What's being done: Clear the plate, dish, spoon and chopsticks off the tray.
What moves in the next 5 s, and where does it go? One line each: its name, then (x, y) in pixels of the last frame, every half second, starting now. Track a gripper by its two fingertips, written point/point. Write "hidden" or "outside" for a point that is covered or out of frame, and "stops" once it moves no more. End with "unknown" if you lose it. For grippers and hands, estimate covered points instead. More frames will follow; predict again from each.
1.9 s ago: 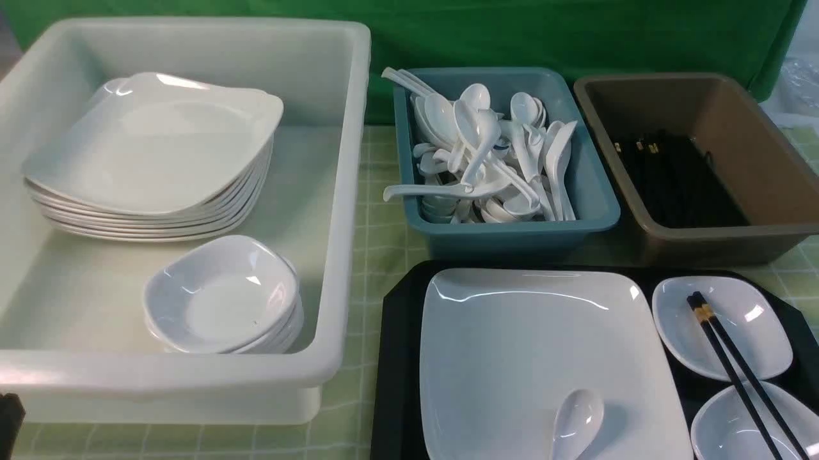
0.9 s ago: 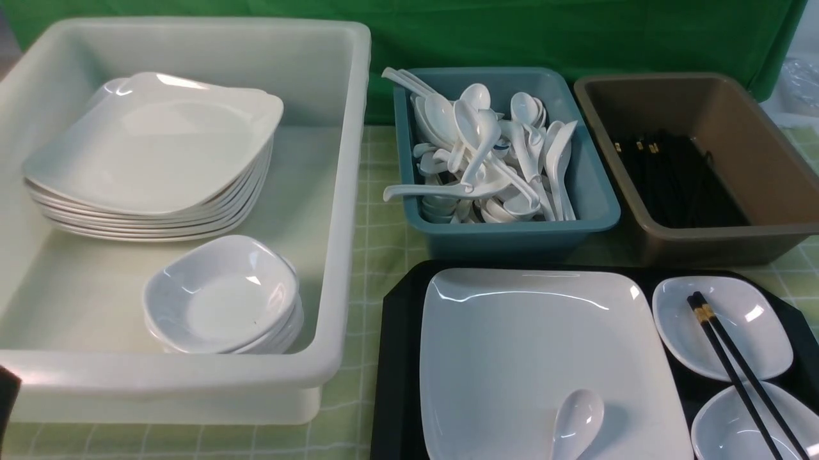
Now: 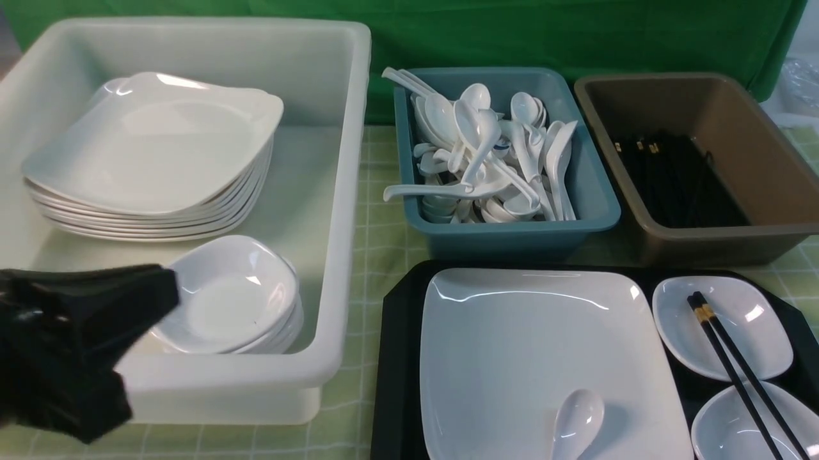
black chopsticks: (747, 379) (747, 379) (747, 379) (747, 379) (746, 382) (746, 377) (751, 293) (703, 149) (668, 181) stops
robot's left gripper: (166, 283)/(169, 284) (315, 284)/(318, 286) (290, 296)/(293, 298) (209, 330)/(211, 334) (214, 353)/(216, 357) (215, 357)/(217, 361) (192, 256)/(194, 259) (181, 228)/(184, 231) (174, 224)/(177, 227) (177, 248)/(180, 251) (179, 252)/(182, 256)
robot's right gripper: outside outside outside (721, 350)/(770, 342) (693, 337)/(732, 331) (708, 354)/(725, 350) (688, 228)/(700, 227) (689, 68)/(701, 72) (735, 80)/(759, 81) (736, 410)/(779, 387) outside

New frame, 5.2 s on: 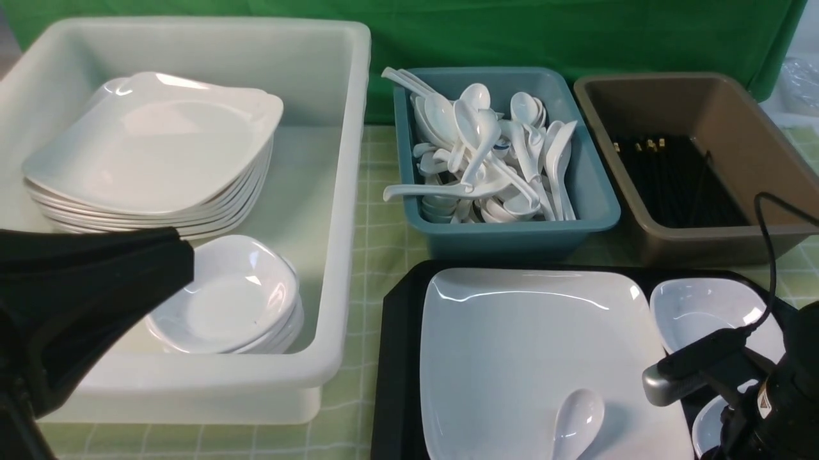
small white dish: (759, 432) (703, 345) (317, 224) (224, 237) (225, 286) stops
small white dish: (720, 330) (720, 330) (720, 330) (720, 330) (720, 330) (720, 330) (720, 330) (726, 329) (589, 229) (390, 200) (218, 273)
robot's left gripper: (179, 252)/(182, 256) (157, 268)/(160, 271) outside outside outside outside outside outside outside outside outside
robot's right gripper: outside (729, 409)/(736, 405) (231, 225)/(237, 218) (189, 311)/(201, 292) (207, 256)/(245, 205) (631, 325)/(655, 298) (716, 378)/(748, 347) (695, 385)/(715, 358) (706, 329)/(711, 324) (257, 210)/(262, 202) (187, 293)/(196, 275)

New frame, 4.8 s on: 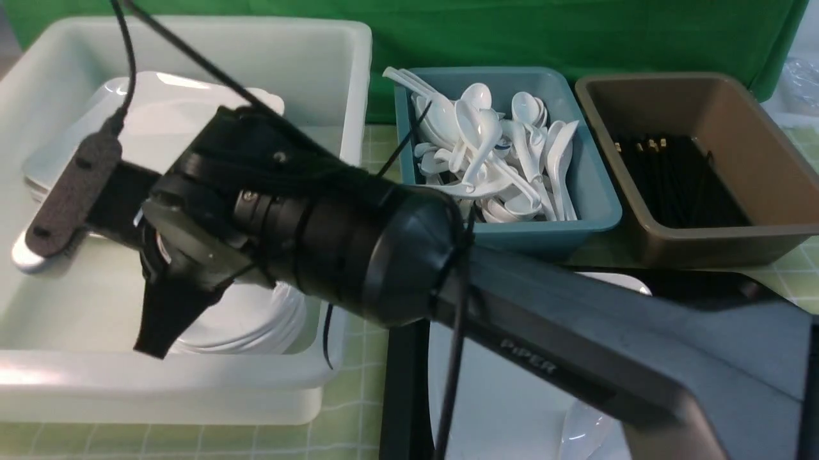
small white dish: (220, 266) (216, 282) (220, 284) hidden (220, 284) (220, 284) (220, 284) (220, 284) (220, 284) hidden (220, 284)
white soup spoon: (584, 433) (584, 433) (584, 433) (584, 433) hidden hidden hidden hidden (504, 135) stops
robot's left gripper: outside outside (131, 347)/(136, 351) (476, 446)/(478, 447) (555, 450)/outside (545, 443)/outside (597, 281)/(613, 295) (503, 60)/(532, 73) (507, 52)/(523, 63) outside (472, 446)/outside
robot's right gripper: (182, 274)/(186, 266) (218, 324)/(249, 256) (507, 181)/(522, 165) outside outside outside outside outside outside stops

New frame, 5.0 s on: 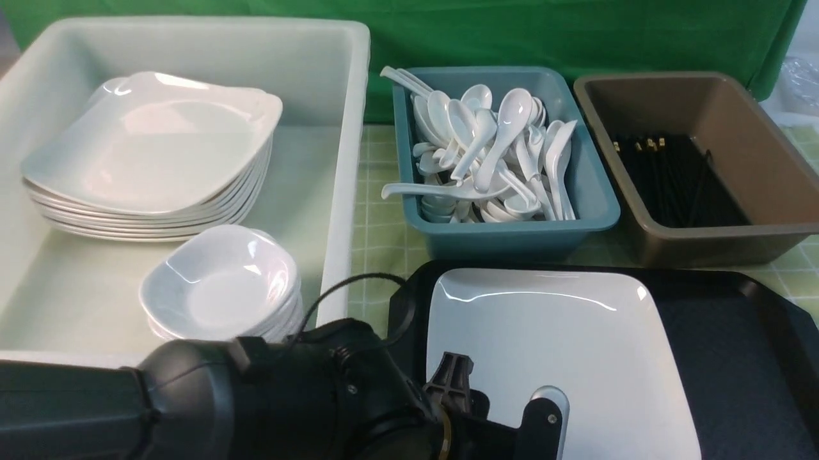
large white square plate: (558, 376) (558, 376) (545, 368) (569, 428) (573, 320) (301, 101) (165, 77) (149, 125) (150, 132) stops
robot's left gripper: (474, 442)/outside (473, 438)/outside (469, 458)/outside outside (574, 363)/(574, 369) (290, 87)/(291, 91) (142, 116)/(144, 120) (178, 164)/(179, 168) (163, 138)/(196, 196) (127, 21)/(151, 35) (85, 166)/(87, 167)

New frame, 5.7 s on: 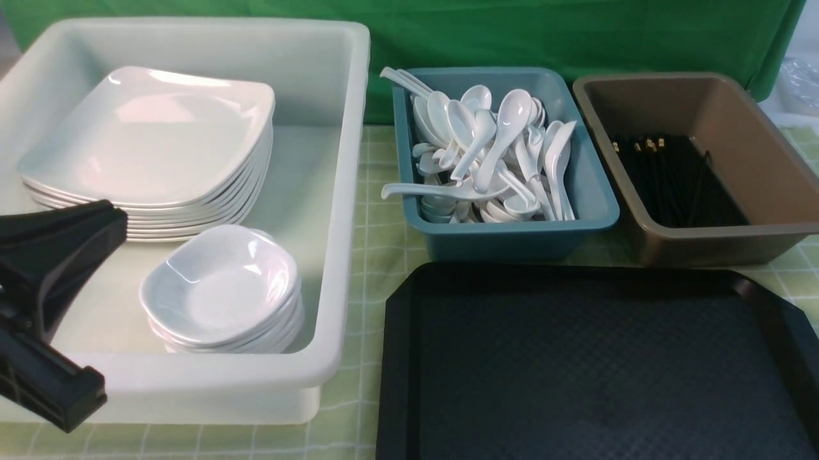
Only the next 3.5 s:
robot's left gripper: (113, 219)/(115, 220) (114, 221)/(116, 222) (116, 222)/(118, 223) (112, 216)/(114, 217) outside outside stops

